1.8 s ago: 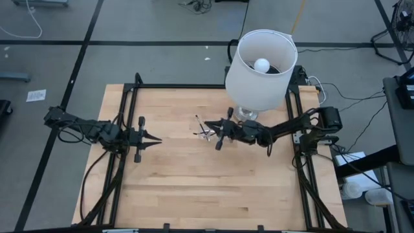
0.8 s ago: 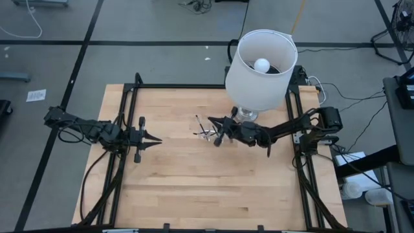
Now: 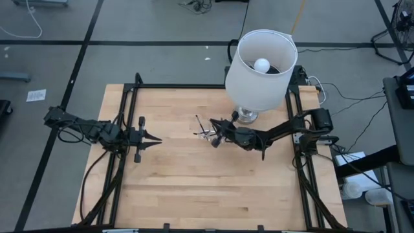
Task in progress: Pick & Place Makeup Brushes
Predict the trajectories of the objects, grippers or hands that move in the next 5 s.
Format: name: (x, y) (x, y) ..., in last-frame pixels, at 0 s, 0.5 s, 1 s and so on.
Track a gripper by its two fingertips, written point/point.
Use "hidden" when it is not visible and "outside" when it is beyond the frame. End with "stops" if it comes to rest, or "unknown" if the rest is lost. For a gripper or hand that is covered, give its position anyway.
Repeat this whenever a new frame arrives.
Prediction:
robot's left gripper: (162, 141)/(162, 143) (161, 137)/(161, 139) (150, 119)/(151, 121) (145, 106)/(145, 107) (155, 115)/(155, 115) (160, 124)/(160, 125) (162, 134)/(162, 134) stops
robot's right gripper: (210, 119)/(210, 119) (219, 128)/(219, 128) (242, 128)/(242, 128) (260, 124)/(260, 124) (261, 129)/(261, 129) (260, 130)/(260, 130) (258, 136)/(258, 136) (260, 127)/(260, 127) stops

